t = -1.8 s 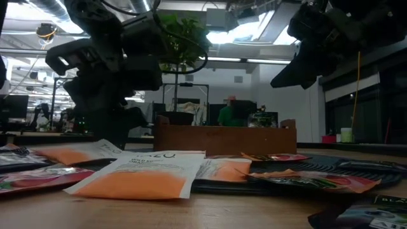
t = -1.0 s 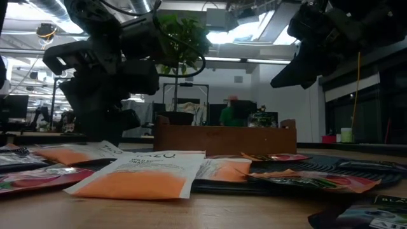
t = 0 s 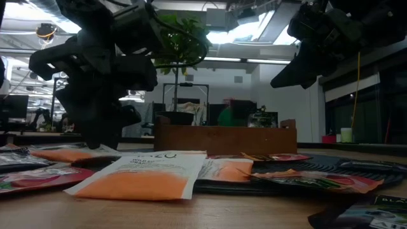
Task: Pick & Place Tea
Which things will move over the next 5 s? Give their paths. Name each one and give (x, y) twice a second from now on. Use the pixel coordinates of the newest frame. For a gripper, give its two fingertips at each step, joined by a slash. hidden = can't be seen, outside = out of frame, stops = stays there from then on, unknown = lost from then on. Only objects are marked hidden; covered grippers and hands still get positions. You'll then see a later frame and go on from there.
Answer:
white and orange Tazo tea packet: (78, 154) (80, 149) (82, 147) (113, 131) (137, 97) (156, 84) (182, 65) (210, 74) (221, 95) (221, 111) (221, 118)
robot's left gripper: (110, 158)/(95, 151) (105, 157)/(96, 153) (104, 155)/(104, 155) (116, 113)/(116, 113) (129, 82)/(129, 82) (141, 70)/(141, 70) (166, 54)/(166, 54) (193, 64)/(193, 64) (208, 80)/(208, 80) (209, 97)/(209, 97) (209, 100)/(209, 100)

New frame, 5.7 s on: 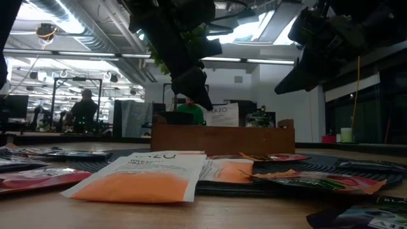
robot's left gripper: (211, 108)/(211, 108) (211, 107)/(211, 107) (211, 107)/(211, 108) (212, 101)/(212, 103) (203, 69)/(203, 71) (164, 59)/(164, 59) (133, 72)/(133, 72) (104, 45)/(104, 45) outside outside outside
robot's right gripper: (278, 89)/(277, 91) (278, 90)/(277, 91) (278, 91)/(278, 92) (279, 91)/(278, 92) (279, 92)/(278, 93) (278, 88)/(277, 89) (282, 74)/(280, 76) (280, 62)/(280, 63) (278, 61)/(278, 62) (275, 82)/(275, 82) (266, 68)/(266, 69)

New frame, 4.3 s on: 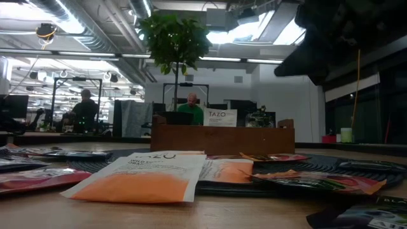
red fruit tea packet: (32, 180) (32, 180) (32, 180) (32, 180) (32, 180) (32, 180) (32, 180) (32, 178) (31, 178) (27, 167) (15, 108)
robot's left gripper: outside outside outside outside outside outside outside (6, 173)/outside outside outside outside
robot's right gripper: (277, 72)/(276, 73) (266, 73)/(266, 74) (270, 59)/(270, 60) stops

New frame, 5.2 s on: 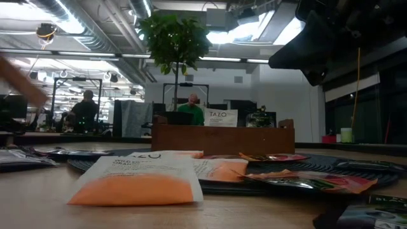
red fruit tea packet: (8, 74) (61, 13) (104, 23) (120, 55) (153, 31) (182, 58) (198, 56) (218, 43) (242, 20) (261, 8) (262, 13)
robot's left gripper: outside outside outside (102, 35)/(102, 35) (136, 17)/(136, 17) (172, 58)/(172, 58) (187, 47)/(187, 47) (202, 28)/(202, 28) (223, 6)/(223, 6) outside (242, 3)/(242, 4)
robot's right gripper: (271, 61)/(271, 63) (270, 59)/(270, 61) (270, 59)/(270, 61) (270, 59)/(270, 61) (269, 51)/(269, 54) (262, 29)/(261, 31) (262, 12)/(261, 15) outside outside/(259, 9) outside/(263, 16) outside/(260, 14)

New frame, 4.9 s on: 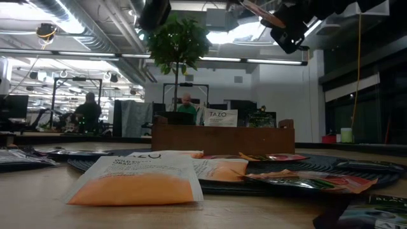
red fruit tea packet: (262, 13) (262, 11) (256, 16) (250, 21) (246, 21) (243, 15) (242, 9) (240, 3) (238, 0) stops
robot's left gripper: (242, 2)/(242, 2) (243, 11)/(243, 11) (248, 4)/(245, 8) outside outside (191, 10)/(191, 10) outside outside outside outside outside
robot's right gripper: outside/(262, 18) outside/(266, 6) (269, 2)/(268, 4) (259, 13)/(258, 15) (250, 23)/(250, 24) (247, 12)/(247, 13) outside outside outside outside outside

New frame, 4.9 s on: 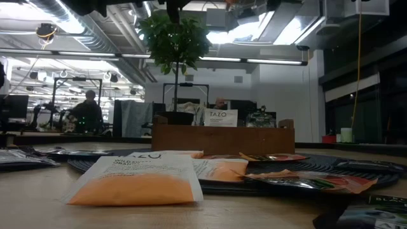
red fruit tea packet: (237, 0) (237, 0) (235, 0) (217, 0) (191, 26) (193, 67) (188, 98) (188, 112) (188, 118) (189, 120) (189, 123)
robot's left gripper: outside outside outside outside (179, 19)/(179, 19) (183, 58)/(183, 58) (178, 87)/(178, 87) (178, 105)/(178, 105) (179, 108)/(179, 108) (181, 114)/(181, 114) (183, 114)/(183, 114)
robot's right gripper: outside outside outside outside (241, 2)/(240, 11) (238, 18)/(238, 19) (230, 31)/(230, 31) (228, 25)/(228, 25) stops

